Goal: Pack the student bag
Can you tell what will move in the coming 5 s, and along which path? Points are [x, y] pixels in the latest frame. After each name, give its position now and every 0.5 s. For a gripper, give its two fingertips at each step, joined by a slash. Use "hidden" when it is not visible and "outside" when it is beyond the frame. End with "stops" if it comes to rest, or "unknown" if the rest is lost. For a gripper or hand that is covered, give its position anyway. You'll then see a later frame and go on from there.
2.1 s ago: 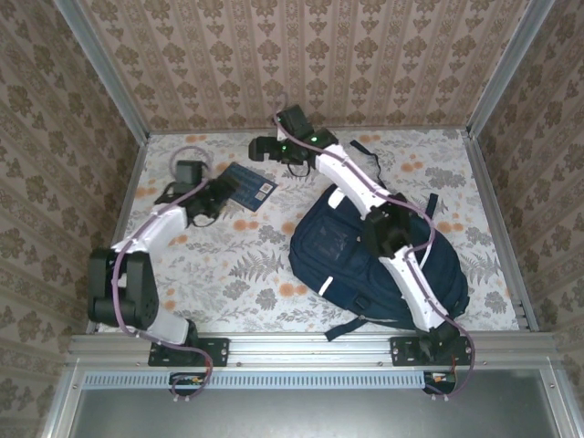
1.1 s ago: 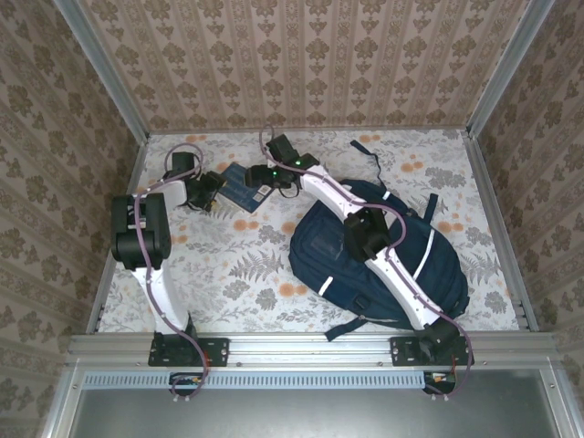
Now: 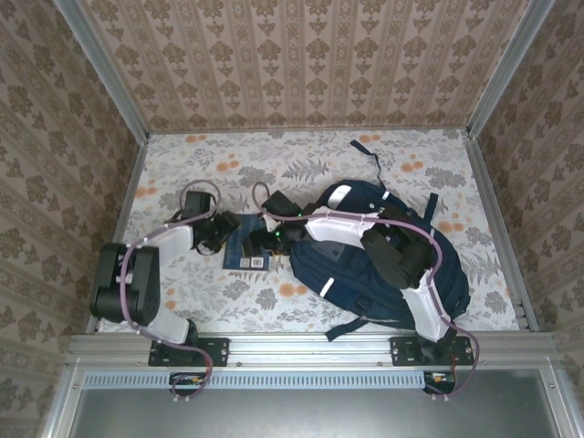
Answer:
blue paperback book: [246, 242] [251, 251] [248, 248] [246, 240] [252, 238] [254, 238] [258, 237] [258, 235] [256, 234] [261, 230] [265, 216]
robot's left gripper: [227, 239]/[239, 225] [228, 255]/[241, 241] [230, 258]/[241, 243] [236, 250]/[245, 234] [241, 244]/[246, 234] [245, 239]/[248, 234] [246, 234]/[248, 229] [247, 232]/[249, 228] [244, 235]/[246, 229] [229, 237]/[237, 222] [239, 218]/[245, 203]
robot's right gripper: [247, 254]/[269, 254] [250, 244]/[274, 248] [250, 236]/[266, 245] [250, 232]/[263, 243] [246, 238]/[255, 247] [246, 239]/[255, 248] [248, 235]/[260, 246] [257, 232]/[263, 239] [258, 229]/[264, 236] [266, 229]/[268, 230] [267, 210]/[268, 211]

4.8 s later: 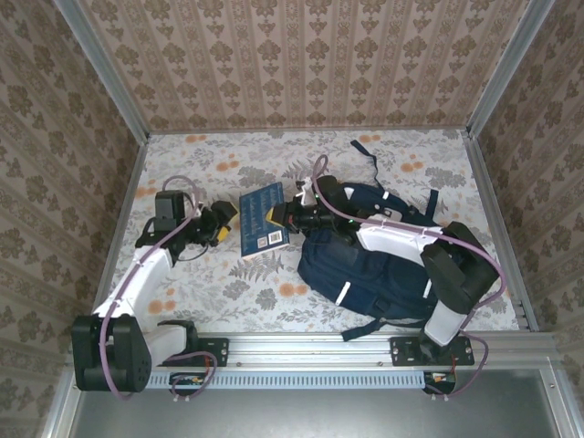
blue paperback book: [264, 220] [267, 211] [263, 204] [258, 202] [268, 199] [335, 191] [409, 200] [455, 215] [490, 224] [494, 225] [487, 223]
robot's left gripper: [230, 227]/[238, 213] [250, 210]/[254, 199] [242, 197]/[242, 195] [238, 199]/[238, 197] [236, 204]/[236, 202] [235, 204]/[245, 192] [316, 213]/[334, 210] [380, 230]/[395, 231] [425, 258]/[436, 259] [432, 260]/[442, 261] [431, 260]/[436, 260]
robot's right gripper: [268, 217]/[270, 219] [269, 209]/[270, 211] [275, 199]/[282, 213] [265, 207]/[269, 220] [277, 208]/[278, 210] [337, 190]/[339, 192] [421, 203]/[423, 205] [454, 217]/[457, 220] [490, 228]/[493, 231] stops

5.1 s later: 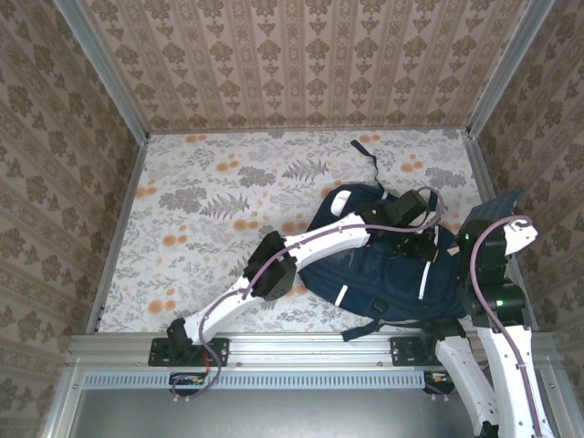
blue paperback book: [485, 223] [469, 214] [420, 202] [371, 214] hidden hidden hidden hidden hidden hidden hidden
navy blue backpack: [385, 258] [342, 240] [311, 220] [301, 213] [300, 213] [299, 211] [305, 226] stops
robot's left gripper: [432, 260]/[432, 260] [390, 238]/[390, 238] [333, 187]/[333, 187] [309, 172]/[309, 172] [311, 172]/[311, 172] [301, 167]/[301, 167] [329, 197]/[332, 196] [274, 181]/[284, 181] [240, 197]/[250, 193] [233, 201]/[243, 195] [233, 204]/[243, 199]
robot's right gripper: [484, 226]/[487, 229] [473, 220]/[476, 223] [429, 205]/[432, 207] [375, 213]/[376, 215] [327, 219]/[328, 221] [333, 193]/[353, 207] [389, 203]/[409, 218] [349, 255]/[361, 254] [306, 293]/[319, 289] [299, 303]/[313, 302] [303, 292]/[310, 292]

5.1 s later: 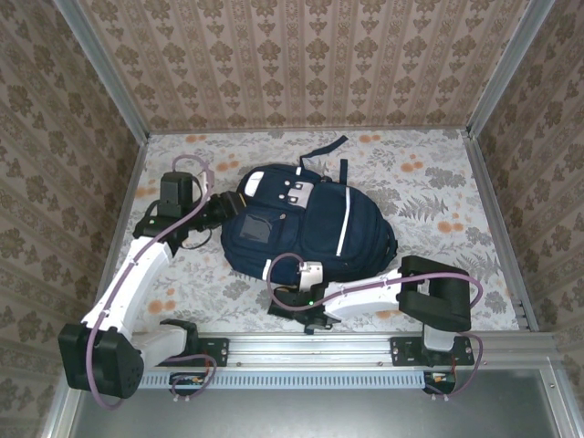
navy blue backpack: [306, 228] [312, 231] [316, 235] [316, 233] [315, 229] [310, 228] [300, 223] [300, 217] [308, 216] stops
robot's left gripper: [234, 209]/[243, 202] [237, 228]/[248, 221] [250, 278]/[267, 271] [237, 289]/[253, 272] [246, 265]/[249, 262] [234, 254]/[234, 254] [222, 243]/[222, 243] [221, 233]/[221, 233] [208, 225]/[219, 207] [244, 261]/[255, 244] [253, 244]/[257, 237]
robot's right gripper: [305, 292]/[307, 292] [319, 292]/[320, 292] [325, 292]/[326, 292] [321, 292]/[322, 292] [318, 290]/[319, 290] [316, 292]/[317, 291] [310, 283]/[310, 283] [309, 283]/[310, 282] [317, 283]/[318, 282] [297, 281]/[298, 281] [293, 283]/[293, 283]

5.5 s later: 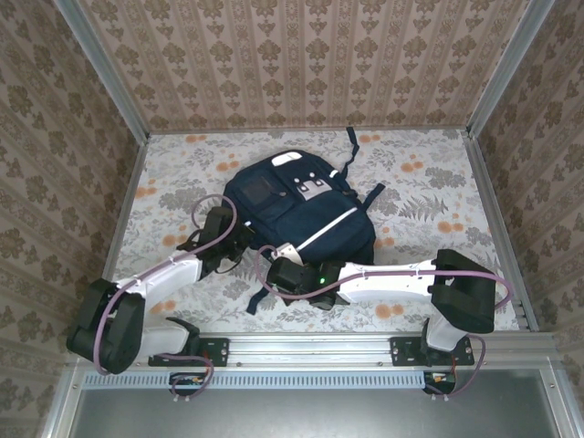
navy blue backpack: [302, 214] [300, 211] [299, 208] [320, 207] [320, 212] [320, 212] [320, 212] [317, 213] [313, 212] [308, 205] [307, 204]
robot's left gripper: [247, 233]/[247, 233] [245, 232]/[245, 231] [241, 222]/[241, 222] [239, 213]/[250, 198] [252, 245]/[261, 232] [258, 247]/[266, 235] [266, 241]/[266, 241] [260, 237]/[260, 236] [255, 234]/[255, 234] [252, 226]/[255, 223] [245, 239]/[259, 226]
robot's right gripper: [289, 281]/[289, 280] [298, 282]/[298, 282] [313, 286]/[314, 286] [282, 278]/[282, 277] [279, 277]/[279, 277] [277, 276]/[278, 276] [278, 275]/[279, 275] [286, 272]/[287, 272] [308, 279]/[308, 278] [323, 274]/[324, 273] [300, 266]/[301, 266]

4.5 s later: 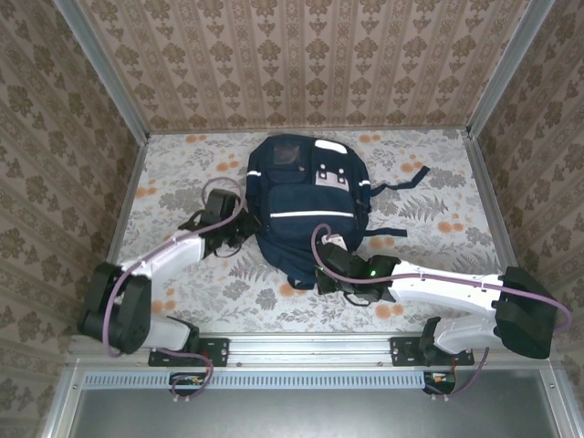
navy blue backpack: [308, 205] [307, 204] [303, 199] [300, 195] [299, 195] [298, 198] [298, 201] [298, 201] [299, 201] stops
robot's left gripper: [252, 227]/[255, 224] [246, 238]/[259, 225] [242, 259]/[255, 243] [251, 252]/[253, 251] [247, 249]/[247, 249] [247, 250]/[247, 250] [247, 252]/[247, 252] [249, 253]/[249, 253] [247, 253]/[247, 252] [232, 242]/[246, 230] [265, 213]/[283, 201]
robot's right gripper: [323, 274]/[324, 274] [301, 266]/[301, 266] [270, 264]/[271, 263] [267, 268]/[268, 268] [274, 269]/[275, 268] [284, 267]/[284, 267] [288, 267]/[289, 266] [287, 269]/[288, 268] [284, 270]/[284, 270] [296, 277]/[296, 277] [297, 276]/[298, 276]

